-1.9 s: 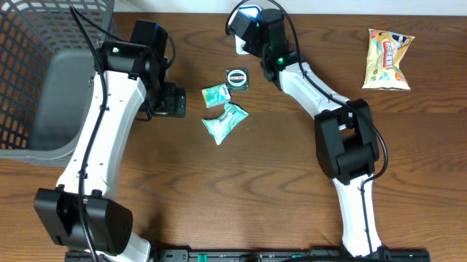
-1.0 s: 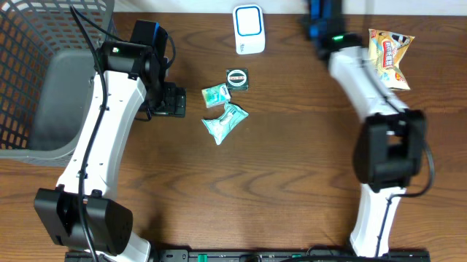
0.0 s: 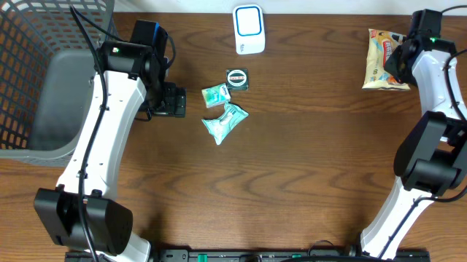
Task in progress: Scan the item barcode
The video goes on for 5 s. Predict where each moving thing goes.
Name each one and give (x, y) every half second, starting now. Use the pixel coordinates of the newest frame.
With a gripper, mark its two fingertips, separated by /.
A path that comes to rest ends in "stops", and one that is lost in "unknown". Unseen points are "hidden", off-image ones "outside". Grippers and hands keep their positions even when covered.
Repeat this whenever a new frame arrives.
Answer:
light teal wipes pouch: (225, 122) (225, 122) (225, 122) (225, 122) (225, 122) (225, 122) (225, 122) (225, 122) (225, 122) (234, 122) (242, 121)
robot's right gripper: (406, 73)/(406, 73) (428, 91)/(428, 91) (418, 91)/(433, 105) (395, 88)/(412, 98) (323, 68)/(337, 75) (257, 70)/(275, 71) (225, 94)/(244, 92) (221, 114)/(241, 116) (221, 108)/(244, 117) (222, 121)/(237, 127) (244, 126)/(245, 126)

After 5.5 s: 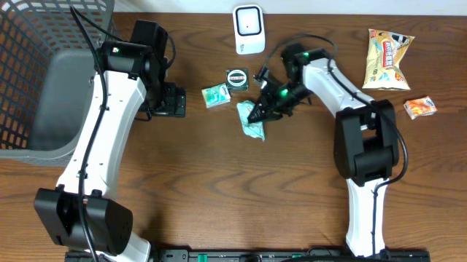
light teal wipes pouch: (251, 120) (261, 130) (268, 136) (267, 137) (267, 137) (267, 137) (268, 138) (268, 139) (269, 139) (270, 141) (266, 124)
robot's right gripper: (251, 121)/(251, 121) (269, 137)/(272, 138) (271, 126)/(285, 126) (246, 141)/(262, 133) (251, 137)/(266, 129) (264, 134)/(264, 134) (269, 122)/(269, 122) (256, 138)/(269, 133) (254, 145)/(276, 136) (266, 145)/(272, 143) (265, 127)/(266, 127)

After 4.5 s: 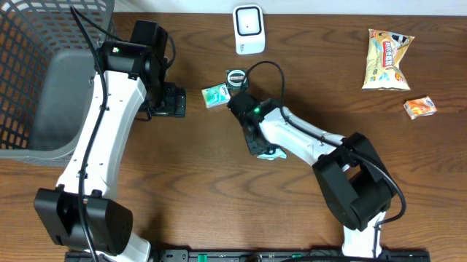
light teal wipes pouch: (270, 142) (267, 125) (281, 146) (308, 145) (300, 149) (300, 149) (300, 149) (300, 149) (292, 148) (268, 147) (281, 156)
robot's right gripper: (265, 145)/(273, 143) (263, 128)/(265, 128) (278, 150)/(279, 151) (315, 142)/(328, 148) (306, 139)/(320, 140) (275, 154)/(293, 145) (288, 157)/(303, 147) (298, 154)/(305, 151) (288, 141)/(288, 141) (265, 145)/(265, 145) (289, 155)/(296, 157)

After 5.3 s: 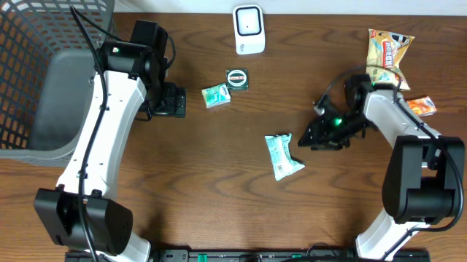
light teal wipes pouch: (282, 156) (282, 156) (284, 156) (276, 143) (268, 115) (271, 100) (276, 89) (277, 82) (271, 87) (267, 90) (267, 91)
robot's right gripper: (300, 144)/(311, 147) (273, 145)/(294, 144) (280, 155)/(290, 156) (276, 146)/(276, 146) (267, 113)/(267, 113) (285, 77)/(285, 77) (279, 80)/(279, 80) (275, 82)/(275, 82) (265, 88)/(265, 88) (265, 91)/(265, 91) (265, 92)/(265, 92)

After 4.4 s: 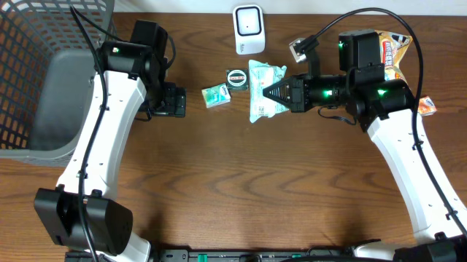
light teal wipes pouch: (267, 90) (267, 91) (267, 92) (266, 92) (266, 92) (268, 92) (268, 94) (269, 95) (277, 97) (291, 107) (300, 126)
robot's right gripper: (265, 91)/(265, 91) (265, 91)/(265, 91) (265, 92)/(265, 92) (263, 93)/(263, 93) (264, 92)/(264, 92) (266, 92)/(266, 92) (266, 94)/(266, 94) (266, 95)/(266, 95) (268, 96)/(268, 96) (290, 105)/(290, 105) (309, 126)/(310, 126)

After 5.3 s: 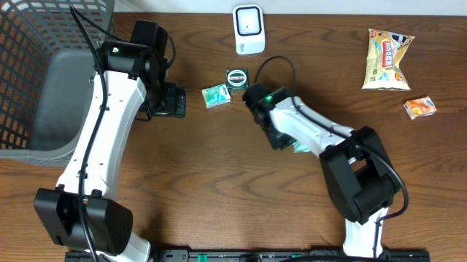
light teal wipes pouch: (296, 135) (298, 136) (298, 136) (296, 137) (277, 70) (265, 39) (256, 17) (271, 12) (309, 19) (396, 45) (426, 68)
robot's right gripper: (290, 140)/(301, 134) (278, 128)/(300, 118) (291, 138)/(309, 131) (297, 138)/(298, 138) (276, 72)/(277, 71) (249, 3)/(251, 2) (254, 10)/(255, 10) (257, 16)/(259, 16) (337, 13)/(338, 13) (433, 42)/(434, 42) (433, 61)/(434, 62)

